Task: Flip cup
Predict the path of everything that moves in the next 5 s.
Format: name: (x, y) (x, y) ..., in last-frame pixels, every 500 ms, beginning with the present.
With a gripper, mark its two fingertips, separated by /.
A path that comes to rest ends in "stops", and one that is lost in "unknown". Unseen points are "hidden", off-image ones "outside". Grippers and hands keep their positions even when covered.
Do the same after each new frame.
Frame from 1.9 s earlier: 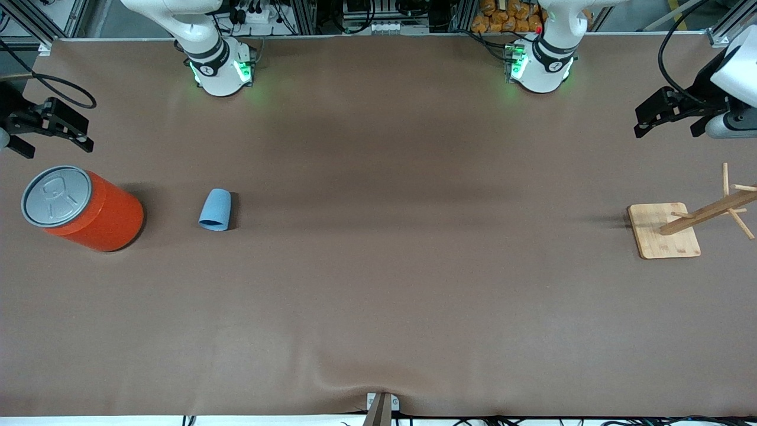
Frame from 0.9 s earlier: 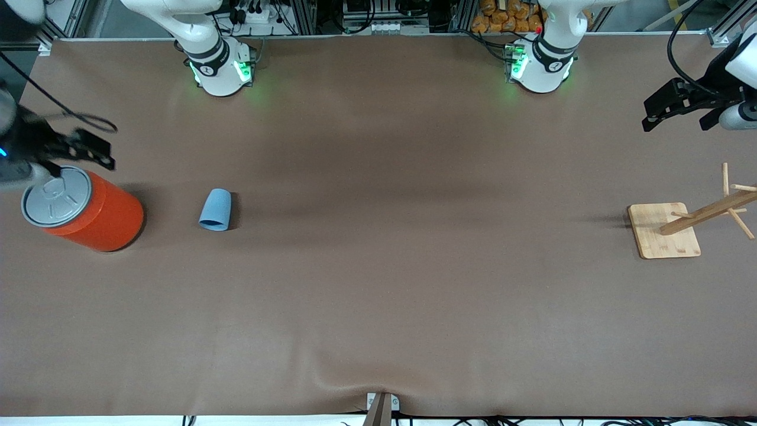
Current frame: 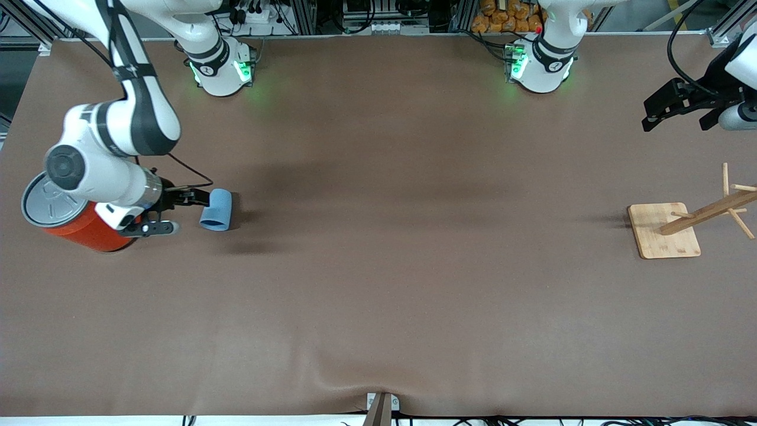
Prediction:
light blue cup: (215, 209) (215, 210) (223, 212) (272, 222) (321, 233) (363, 232) (398, 221) (412, 214) (414, 212) stops
robot's left gripper: (646, 128)/(699, 126) (646, 128)/(698, 126) (645, 128)/(697, 126) (644, 128)/(696, 126) (643, 128)/(695, 127) (643, 128)/(695, 127) (612, 139)/(656, 141) (561, 178)/(599, 182) (531, 194)/(562, 197) (526, 209)/(552, 210) (510, 211)/(525, 215)
robot's right gripper: (173, 205)/(206, 203) (196, 205)/(226, 202) (203, 212)/(231, 210) (203, 219)/(228, 217) (256, 238)/(283, 228) (368, 240)/(383, 217) (408, 231)/(411, 207) (415, 225)/(416, 203) stops

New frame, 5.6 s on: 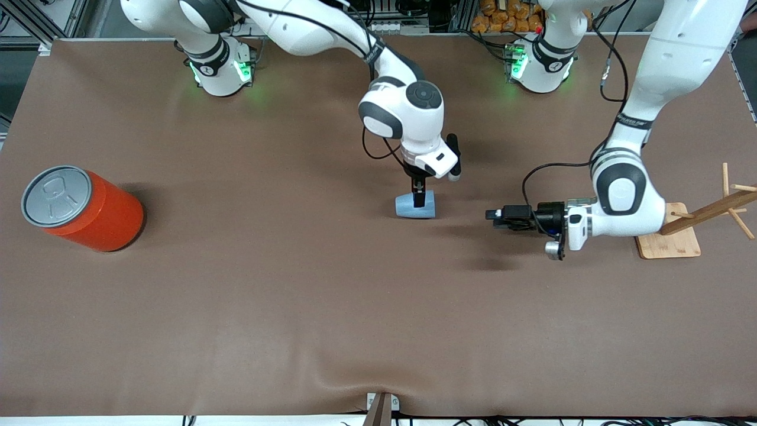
light blue cup: (415, 206) (415, 201) (415, 196) (415, 194) (415, 194) (415, 194) (415, 194) (431, 207) (463, 233) (501, 248) (551, 239)
robot's left gripper: (486, 216)/(493, 224) (458, 212)/(465, 219) (445, 200)/(452, 205) (444, 183)/(451, 188) (436, 183)/(443, 188) (431, 185)/(438, 189) (419, 189)/(424, 192) (418, 195)/(419, 196) (442, 231)/(442, 232) (504, 249)/(505, 249) (565, 241)/(566, 242)
robot's right gripper: (417, 206)/(416, 179) (389, 218)/(395, 187) (266, 273)/(295, 239) (106, 244)/(145, 219) (51, 172)/(97, 174) (29, 148)/(79, 154) (34, 148)/(84, 153) (30, 142)/(80, 147) (28, 134)/(79, 139) stops

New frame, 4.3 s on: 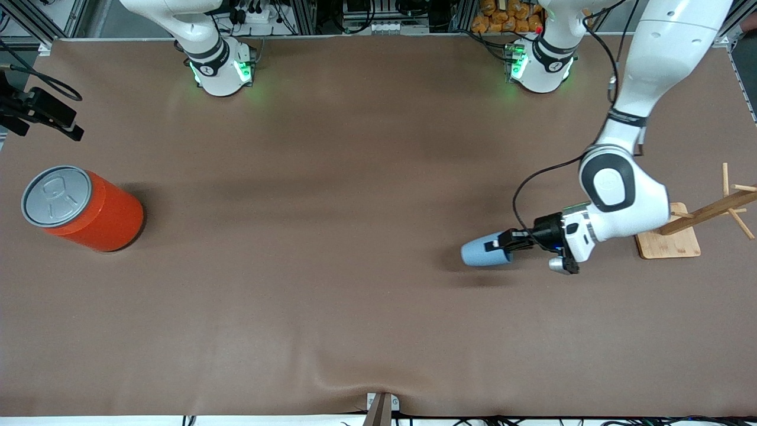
light blue cup: (485, 251) (535, 242) (585, 234) (602, 227) (607, 223) (607, 220) (598, 220) (579, 226) (562, 231) (553, 234) (548, 235)
robot's left gripper: (486, 248)/(487, 248) (550, 246)/(551, 246) (591, 230)/(593, 231) (592, 222)/(594, 222) (597, 219)/(599, 220) (600, 218)/(602, 218) (591, 216)/(593, 216) (567, 224)/(569, 224) (556, 227)/(558, 227) (545, 233)/(547, 233) (537, 237)/(549, 235)
robot's right gripper: (28, 131)/(79, 136) (30, 131)/(81, 135) (32, 129)/(82, 133) (32, 129)/(83, 133) (37, 123)/(87, 128) stops

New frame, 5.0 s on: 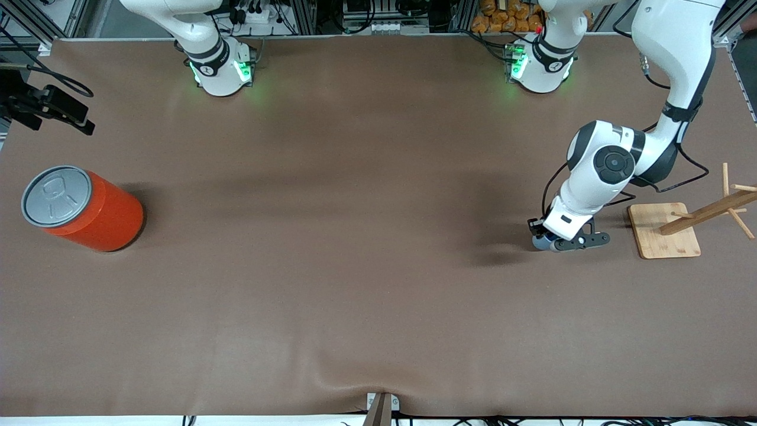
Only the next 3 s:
robot's left gripper: (538, 236)/(548, 235) (558, 242)/(593, 235) (589, 213)/(633, 202) (598, 193)/(644, 185) (603, 174)/(651, 172) (620, 166)/(671, 166) (651, 156)/(702, 153)

